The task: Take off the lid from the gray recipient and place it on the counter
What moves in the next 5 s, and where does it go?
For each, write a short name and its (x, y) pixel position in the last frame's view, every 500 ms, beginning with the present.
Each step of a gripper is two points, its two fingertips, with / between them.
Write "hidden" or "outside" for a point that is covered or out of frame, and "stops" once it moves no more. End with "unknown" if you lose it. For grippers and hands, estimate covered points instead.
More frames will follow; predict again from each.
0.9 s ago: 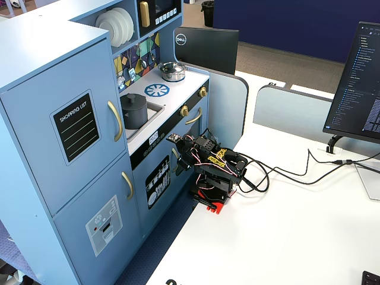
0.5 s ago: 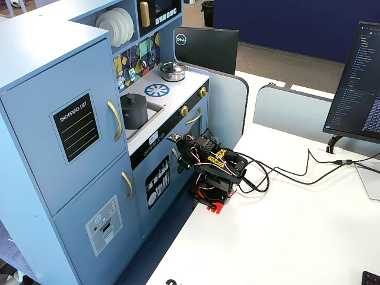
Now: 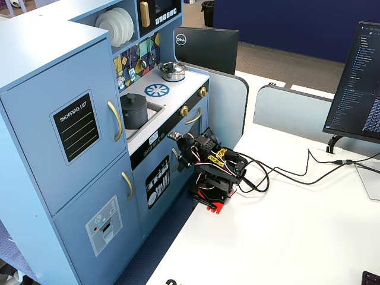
gray pot lid: (133, 101) (133, 101) (133, 101) (133, 101) (133, 101) (133, 101) (134, 99) (145, 89) (167, 89) (166, 95) (165, 97)
black robot gripper: (179, 172)/(178, 170) (163, 134)/(166, 132) (149, 104)/(155, 100) (139, 104)/(146, 98) (130, 103)/(137, 95) (125, 104)/(130, 96) (129, 98)/(132, 95) (141, 88)/(144, 85) (164, 87)/(168, 86) (163, 94)/(167, 92) (159, 96)/(168, 94)

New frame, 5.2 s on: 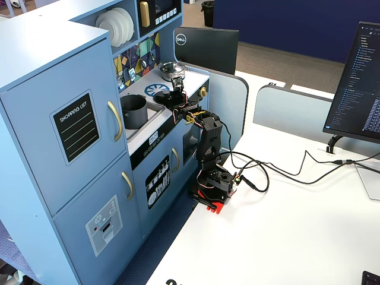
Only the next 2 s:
black robot gripper: (156, 96)/(169, 93) (157, 96)/(168, 93) (166, 128)/(168, 125) (175, 171)/(174, 169) (178, 175)/(176, 173)

